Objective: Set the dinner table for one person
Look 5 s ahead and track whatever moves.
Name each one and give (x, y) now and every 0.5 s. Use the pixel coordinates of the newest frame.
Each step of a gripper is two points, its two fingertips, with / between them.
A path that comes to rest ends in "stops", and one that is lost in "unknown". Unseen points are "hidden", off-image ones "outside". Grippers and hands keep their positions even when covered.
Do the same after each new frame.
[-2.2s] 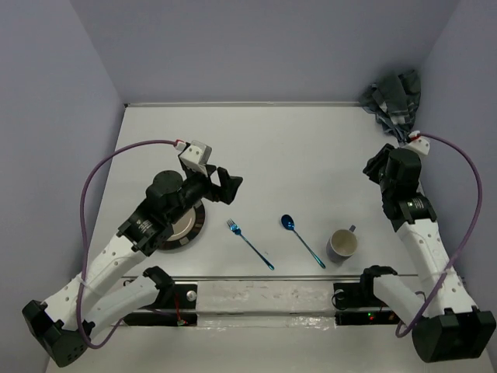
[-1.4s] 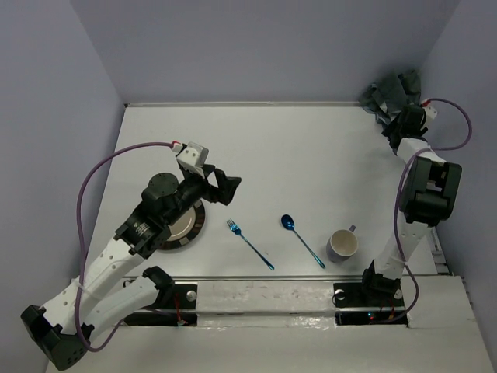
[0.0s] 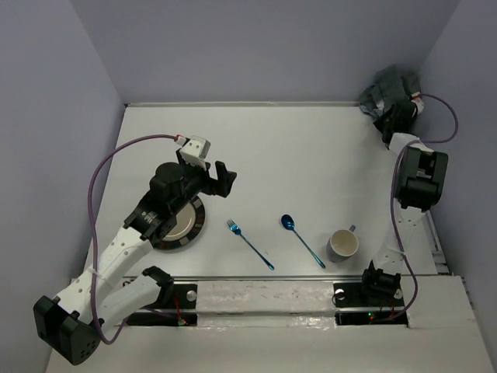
grey striped cloth placemat: (391, 96) (331, 127) (313, 134) (313, 134) (306, 130) (293, 136) (281, 150) stops
robot's left gripper: (210, 163)/(235, 173) (208, 162)/(233, 171) (205, 162)/(231, 169) (209, 163)/(234, 170) (211, 163)/(235, 171) (193, 157)/(219, 159) (205, 176)/(222, 172) (225, 202)/(236, 196) (225, 200)/(234, 189) (225, 193)/(229, 188) (223, 178)/(223, 178)
robot's right gripper: (376, 120)/(376, 120) (276, 116)/(292, 118) (330, 126)/(346, 132) (341, 142)/(356, 151) (337, 130)/(337, 130) (244, 161)/(257, 157) (290, 142)/(295, 142) (322, 153)/(328, 155) (316, 151)/(322, 153) (314, 151)/(322, 153) (338, 157)/(348, 163)

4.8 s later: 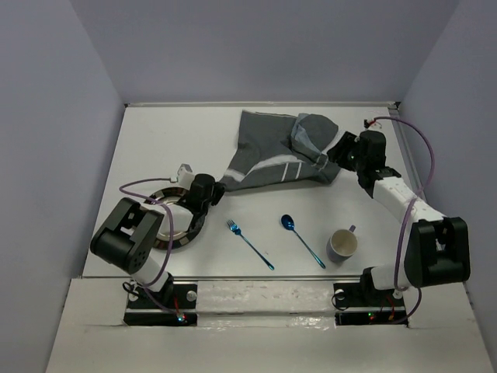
grey striped cloth placemat: (281, 151) (282, 149) (281, 149) (286, 145) (281, 153) (275, 137) (275, 89) (266, 151) (267, 159) stops
robot's left gripper: (224, 183)/(224, 183) (223, 170)/(223, 170) (223, 170)/(223, 170) (215, 130)/(215, 130) (183, 93)/(183, 93) (193, 67)/(193, 67) (186, 77)/(186, 77) (199, 178)/(199, 178) (197, 188)/(197, 188) (189, 193)/(200, 183) (158, 149)/(177, 144)
robot's right gripper: (329, 151)/(339, 156) (333, 176)/(342, 183) (335, 173)/(336, 174) (358, 136)/(358, 136) (400, 93)/(400, 93) (368, 81)/(368, 81) (364, 81)/(364, 81) (331, 182)/(331, 182) (333, 198)/(333, 198) (332, 189)/(345, 199) (279, 183)/(293, 185)

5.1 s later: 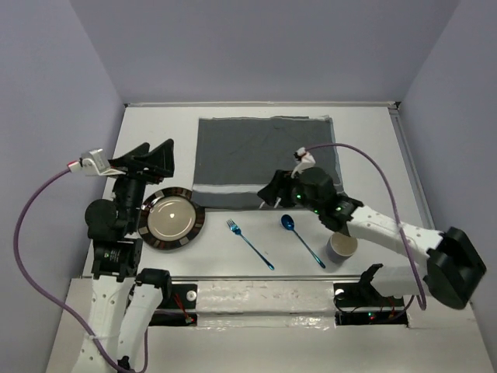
dark-rimmed plate: (171, 218) (171, 218) (168, 219) (165, 229) (207, 178) (252, 137) (260, 151) (263, 157) (264, 161) stops
robot's left gripper: (147, 142)/(170, 138) (146, 156)/(173, 154) (149, 157)/(176, 156) (144, 157)/(172, 155) (135, 155)/(165, 152) (155, 157)/(183, 157) (156, 157)/(184, 157) (157, 157)/(185, 157) (156, 157)/(184, 157) (155, 158)/(184, 159) (164, 162)/(191, 170)
robot's right gripper: (259, 191)/(274, 190) (205, 210)/(213, 210) (196, 218)/(200, 219) (186, 226)/(186, 226) (219, 176)/(219, 176) (284, 140)/(284, 140) (283, 145)/(283, 145) (286, 156)/(286, 156) (284, 157)/(289, 162) (300, 149)/(315, 156) (335, 186)/(349, 192)

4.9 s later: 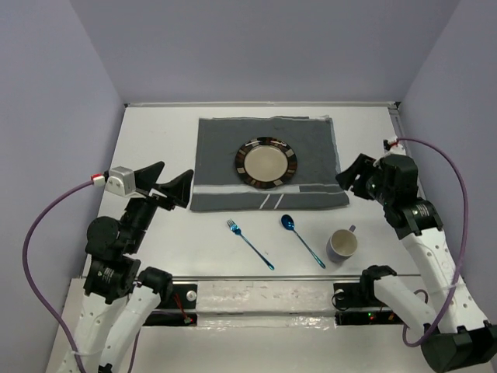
purple-grey mug: (342, 245) (342, 245) (342, 244) (338, 217) (323, 129) (323, 122) (324, 125) (323, 122) stops
robot's left gripper: (164, 161)/(191, 168) (165, 164)/(192, 174) (165, 164)/(192, 174) (166, 163)/(193, 173) (169, 163)/(196, 172) (172, 162)/(199, 170) stops
robot's right gripper: (334, 176)/(348, 181) (316, 233)/(332, 235) (325, 249)/(337, 250) (330, 215)/(330, 215) (314, 120)/(314, 120) (315, 120)/(315, 120) (316, 126)/(316, 126) (310, 120)/(325, 118) (307, 106)/(324, 106) (252, 188)/(263, 183) (246, 245)/(255, 238)

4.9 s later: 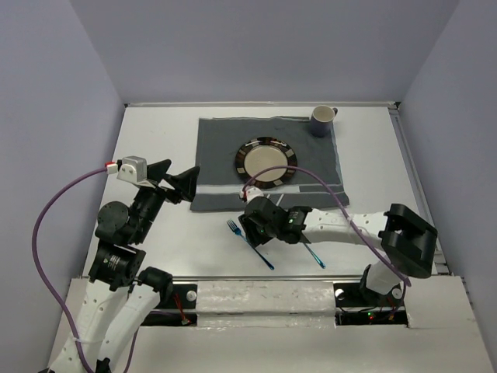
blue fork: (250, 244) (247, 245) (222, 208) (230, 170) (224, 170) stops
blue spoon: (302, 241) (302, 241) (302, 241) (302, 241) (302, 241) (302, 241) (302, 241) (302, 241) (300, 242) (303, 196) (312, 151)
robot's right gripper: (247, 239)/(257, 233) (246, 244)/(246, 244) (222, 205)/(222, 205) (229, 168)/(229, 168) (225, 167)/(225, 167) (217, 167)/(228, 167) (272, 209)/(283, 208) (298, 242)/(311, 242) (300, 241)/(300, 241) (299, 204)/(299, 204) (313, 151)/(313, 151)

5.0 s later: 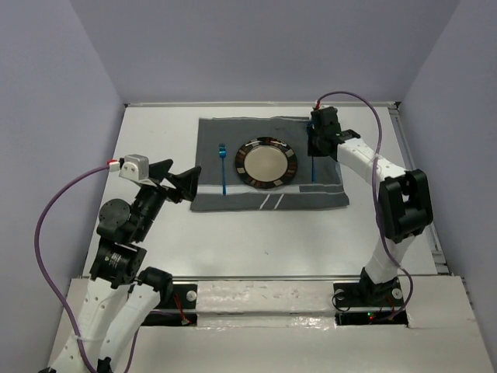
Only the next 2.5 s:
blue spoon: (312, 151) (308, 157) (306, 161) stops
robot's right gripper: (313, 151)/(313, 151) (308, 156)/(308, 156) (306, 162)/(306, 162) (304, 161)/(313, 162) (302, 148)/(323, 148) (331, 163)/(353, 156)

